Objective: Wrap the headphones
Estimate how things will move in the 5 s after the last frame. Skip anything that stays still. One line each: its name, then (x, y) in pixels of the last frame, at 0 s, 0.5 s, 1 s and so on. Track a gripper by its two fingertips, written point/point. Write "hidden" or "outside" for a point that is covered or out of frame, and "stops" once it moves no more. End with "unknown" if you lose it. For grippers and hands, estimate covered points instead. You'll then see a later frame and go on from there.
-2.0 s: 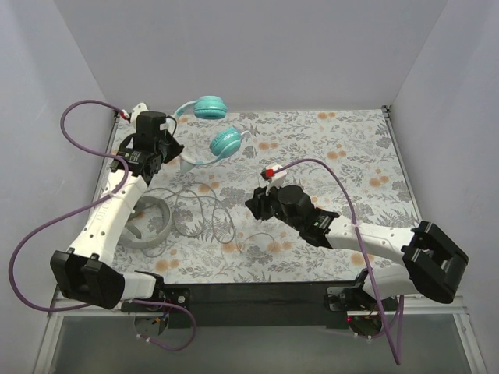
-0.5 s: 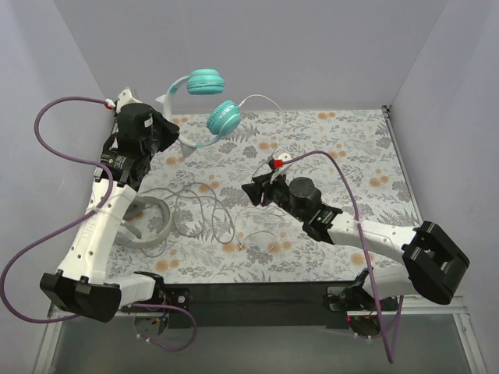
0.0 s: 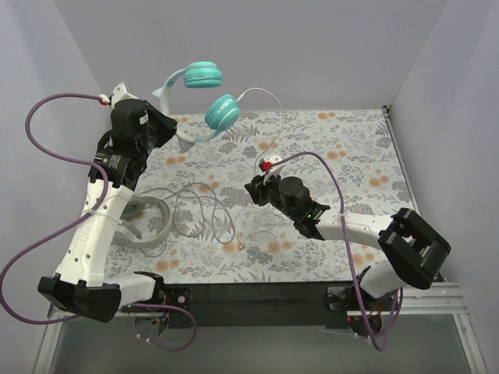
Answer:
teal cat-ear headphones with white cable: (199, 105) (198, 103) (199, 103) (201, 106) (204, 118) (220, 138) (231, 144) (235, 147) (234, 150) stops
robot's left gripper: (172, 123)/(175, 121) (171, 120)/(174, 118) (174, 121)/(176, 118) (176, 121)/(179, 119) (175, 133)/(178, 131) (192, 148)/(196, 147) (204, 140)/(207, 140) (205, 142)/(208, 142) (197, 148)/(201, 148) (192, 150)/(196, 150) (198, 151)/(202, 150)
robot's right gripper: (245, 185)/(250, 181) (258, 185)/(272, 174) (262, 196)/(273, 185) (256, 202)/(256, 202) (252, 210)/(252, 210) (241, 179)/(241, 179) (231, 154)/(231, 154) (244, 116)/(244, 116) (210, 103)/(210, 103) (225, 105)/(225, 105) (217, 131)/(217, 131)

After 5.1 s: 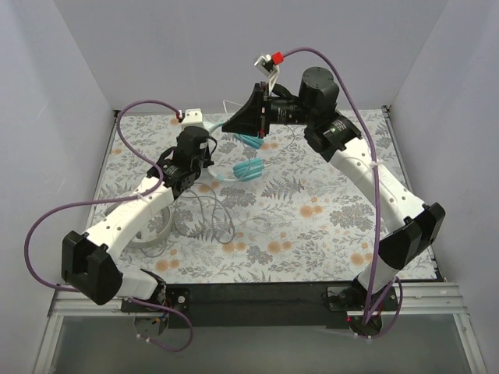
teal cat-ear headphones with white cable: (233, 151) (223, 139) (218, 119) (219, 119) (219, 119) (221, 116) (222, 110) (227, 134) (237, 158) (244, 165) (247, 167)
robot's left gripper: (201, 151)/(205, 151) (190, 143)/(193, 142) (183, 124)/(187, 123) (183, 126)/(186, 125) (184, 125)/(187, 124) (186, 124)/(190, 122) (189, 121)/(193, 120) (193, 134)/(197, 134) (209, 150)/(213, 151) (216, 158)/(220, 159) (215, 155)/(219, 156)
robot's right gripper: (221, 126)/(221, 126) (242, 173)/(244, 169) (276, 161)/(293, 152) (283, 139)/(296, 133) (283, 144)/(293, 139) (286, 142)/(293, 139) (282, 133)/(285, 132) (275, 114)/(275, 114) (254, 134)/(254, 134) (259, 122)/(259, 122) (270, 120)/(270, 120)

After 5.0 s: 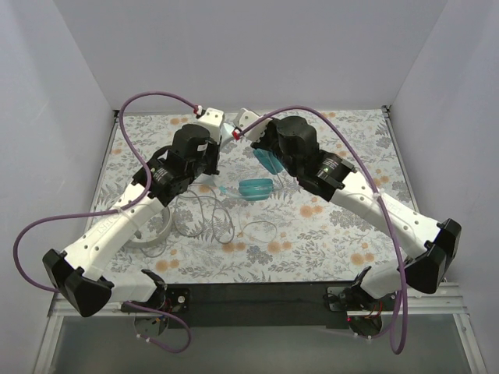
teal cat-ear headphones with white cable: (247, 167) (252, 174) (257, 177) (259, 169) (260, 156) (262, 145) (263, 140) (264, 140) (264, 139) (265, 138) (262, 135)
robot's left gripper: (215, 155)/(219, 156) (223, 159)/(227, 160) (228, 163)/(231, 164) (227, 160)/(231, 161) (227, 145)/(230, 146) (227, 136)/(231, 137) (229, 132)/(233, 133) (230, 131)/(234, 132) (229, 130)/(233, 131) (230, 130)/(234, 131) (226, 128)/(230, 128)
robot's right gripper: (269, 120)/(269, 120) (256, 129)/(258, 125) (262, 130)/(264, 127) (297, 140)/(306, 131) (287, 162)/(294, 155) (261, 160)/(268, 152) (257, 157)/(264, 151) (264, 171)/(272, 167) (248, 169)/(255, 167) (239, 166)/(245, 165) (247, 171)/(247, 171)

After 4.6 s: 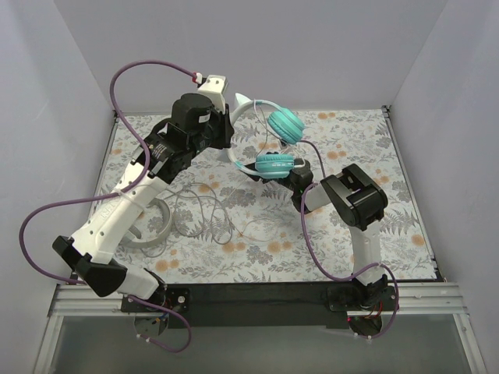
teal cat-ear headphones with white cable: (265, 138) (261, 134) (253, 127) (248, 124) (250, 132) (254, 142) (251, 158) (248, 186) (247, 182) (242, 159) (248, 133)
robot's left gripper: (230, 129)/(234, 130) (225, 127)/(229, 128) (215, 123)/(219, 123) (208, 124)/(212, 123) (215, 132)/(219, 131) (218, 140)/(222, 140) (217, 153)/(221, 154) (219, 183)/(223, 183) (217, 182)/(220, 183) (209, 162)/(212, 162) (215, 138)/(219, 137)
robot's right gripper: (240, 167)/(245, 166) (248, 173)/(248, 173) (251, 190)/(251, 190) (245, 190)/(245, 190) (240, 196)/(240, 196) (267, 184)/(267, 184) (286, 136)/(286, 136) (289, 81)/(289, 81) (290, 88)/(290, 88) (285, 129)/(285, 129) (264, 148)/(264, 148)

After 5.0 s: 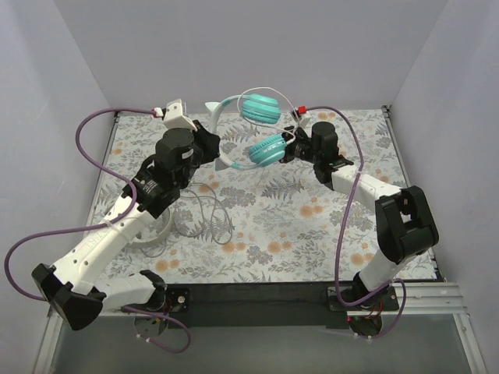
teal cat-ear headphones with white cable: (249, 131) (248, 125) (241, 113) (233, 106) (229, 105) (223, 103) (223, 113) (228, 129) (237, 139) (244, 148) (249, 156)
robot's left gripper: (215, 137)/(218, 136) (215, 131)/(218, 130) (207, 121)/(211, 119) (198, 119)/(202, 117) (198, 119)/(201, 117) (191, 118)/(194, 116) (190, 126)/(193, 125) (195, 137)/(198, 136) (204, 143)/(208, 143) (214, 149)/(217, 149) (220, 157)/(223, 156)
robot's right gripper: (263, 149)/(263, 149) (255, 158)/(255, 158) (242, 167)/(242, 167) (240, 173)/(240, 173) (232, 187)/(232, 187) (230, 198)/(230, 198) (237, 196)/(237, 196) (248, 181)/(248, 181) (255, 161)/(255, 161) (262, 154)/(262, 154) (264, 145)/(264, 145)

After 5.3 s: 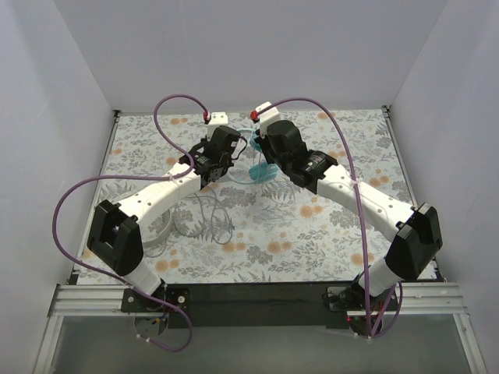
teal cat-ear headphones with white cable: (250, 155) (248, 156) (250, 159) (253, 162) (255, 163) (258, 165) (261, 160) (263, 142) (264, 123) (261, 109) (258, 95)
robot's left gripper: (218, 156)/(222, 156) (215, 153)/(219, 153) (219, 155)/(222, 156) (222, 158)/(226, 158) (225, 159)/(229, 159) (227, 161)/(231, 162) (230, 157)/(234, 158) (230, 140)/(233, 140) (229, 123)/(233, 122) (225, 112)/(229, 112) (219, 98)/(223, 97)
robot's right gripper: (266, 143)/(268, 142) (264, 135)/(267, 133) (265, 129)/(267, 127) (266, 129)/(267, 128) (269, 125)/(270, 124) (277, 131)/(278, 130) (274, 136)/(274, 136) (267, 132)/(267, 132) (262, 136)/(262, 136) (250, 152)/(250, 152) (247, 174)/(247, 174)

